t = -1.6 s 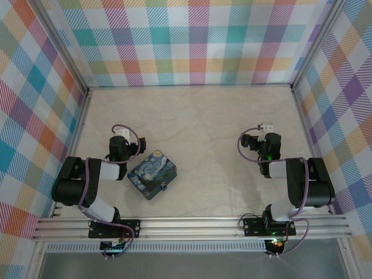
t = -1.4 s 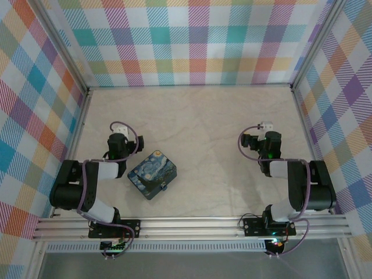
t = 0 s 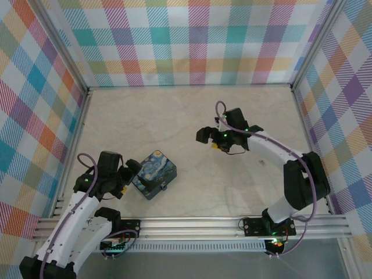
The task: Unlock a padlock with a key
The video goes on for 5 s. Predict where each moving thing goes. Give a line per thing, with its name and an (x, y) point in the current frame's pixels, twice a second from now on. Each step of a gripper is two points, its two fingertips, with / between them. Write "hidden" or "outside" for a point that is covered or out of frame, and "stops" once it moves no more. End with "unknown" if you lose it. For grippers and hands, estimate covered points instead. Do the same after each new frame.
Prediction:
Starry Night tin box: (152, 174) (164, 169) (174, 163) (184, 156) (193, 148) stops
small blue padlock: (164, 187) (170, 184) (176, 179) (184, 171) (193, 163) (195, 161) (195, 162) (195, 162) hidden hidden hidden
robot's left gripper: (123, 186)/(138, 170) (138, 176)/(152, 160) (153, 159)/(167, 145) (165, 150)/(180, 138) (174, 142)/(189, 130) (175, 141)/(191, 130) (161, 135)/(178, 124) (162, 155)/(180, 151) (184, 160)/(203, 164) (188, 164)/(207, 169) (188, 165)/(206, 170)
robot's right gripper: (198, 138)/(213, 144) (186, 145)/(200, 149) (188, 148)/(196, 151) (197, 144)/(205, 147) (205, 134)/(213, 137) (204, 132)/(215, 137) (215, 127)/(227, 132) (254, 135)/(267, 142) (264, 148)/(273, 156) (263, 152)/(269, 159) (260, 156)/(266, 163)

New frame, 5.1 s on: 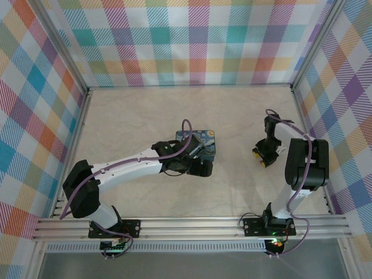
small silver key: hidden hidden hidden hidden hidden (223, 111) (218, 114) (210, 117) (207, 117) hidden hidden
robot's left gripper: (188, 165)/(206, 170) (188, 165)/(206, 170) (188, 165)/(206, 171) (186, 163)/(205, 168) (175, 142)/(193, 140) (181, 122)/(195, 121) (192, 114)/(202, 116) (202, 117)/(207, 122) (205, 120)/(208, 125) (209, 117)/(211, 122) (208, 116)/(212, 124)
robot's right gripper: (259, 157)/(265, 164) (260, 158)/(266, 164) (262, 160)/(263, 161) (262, 153)/(262, 153) (242, 124)/(242, 124) (226, 110)/(227, 110) (219, 109)/(219, 109) (213, 114)/(213, 115) (210, 114)/(210, 115) stops

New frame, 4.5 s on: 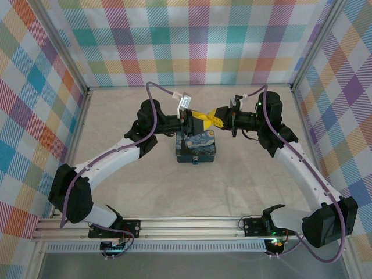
small silver key: hidden hidden hidden hidden hidden hidden (206, 122) (206, 122) (204, 129) (198, 142) (197, 148)
robot's left gripper: (209, 117)/(211, 122) (208, 117)/(212, 124) (209, 114)/(213, 122) (211, 116)/(213, 120) (209, 119)/(211, 122) (207, 121)/(209, 123) (206, 122)/(208, 124) (206, 123)/(206, 123) (203, 125)/(203, 125) (195, 143)/(195, 143) (194, 153)/(194, 153)
robot's right gripper: (209, 114)/(209, 114) (208, 116)/(208, 116) (208, 114)/(208, 114) (208, 113)/(208, 113) (208, 114)/(208, 114) (207, 116)/(207, 116) (207, 116)/(207, 117) (207, 117)/(207, 117) (212, 114)/(213, 121) (223, 125)/(226, 127) (205, 150)/(211, 149)

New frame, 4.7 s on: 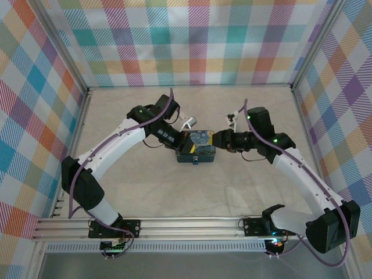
robot's right gripper: (211, 140)/(215, 141) (201, 158)/(209, 156) (198, 154)/(207, 150) (212, 144)/(221, 141) (203, 148)/(208, 147) (198, 148)/(203, 148) (200, 149)/(206, 149) (199, 147)/(206, 147) (200, 149)/(205, 149) (205, 151)/(211, 150) (200, 152)/(206, 150)

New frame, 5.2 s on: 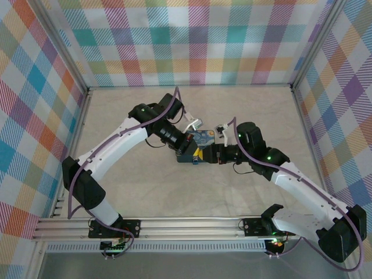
small silver key: (199, 152) (201, 153) (196, 145) (192, 137) hidden hidden hidden hidden hidden (185, 127) (173, 133)
robot's left gripper: (196, 155)/(196, 155) (196, 155)/(196, 155) (194, 150)/(197, 152) (175, 137)/(190, 137) (180, 135)/(189, 128) (188, 120)/(192, 109) (190, 119)/(194, 110) (192, 119)/(194, 115) (193, 119)/(193, 118) (187, 120)/(187, 119) (176, 123)/(176, 123)
robot's right gripper: (200, 153)/(206, 151) (205, 150)/(205, 150) (206, 149)/(207, 149) (210, 145)/(210, 145) (212, 131)/(212, 131) (199, 122)/(199, 122) (195, 120)/(195, 120) (191, 121)/(191, 121) (190, 124)/(190, 124) (191, 131)/(200, 121) (200, 132)/(212, 128)

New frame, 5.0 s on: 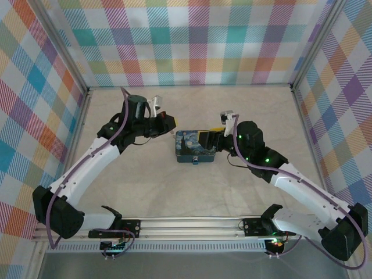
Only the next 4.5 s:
small silver key: (173, 133) (175, 130) (179, 127) (182, 124) (186, 124) (190, 127) (193, 131) (193, 135) (193, 135) (193, 132)
robot's left gripper: (176, 123)/(176, 123) (177, 119)/(177, 119) (181, 117)/(181, 117) (183, 115)/(183, 115) (183, 114)/(184, 114) (178, 115)/(185, 113) (192, 130)/(194, 129) (192, 131)/(193, 131) (192, 132)/(192, 132) (190, 128)/(190, 128)
robot's right gripper: (200, 132)/(211, 129) (193, 124)/(200, 124) (185, 123)/(187, 123) (183, 125)/(184, 124) (183, 125)/(183, 125) (193, 130)/(193, 130) (194, 138)/(194, 138) (195, 137)/(195, 137) (196, 136)/(196, 136) (202, 130)/(206, 129)

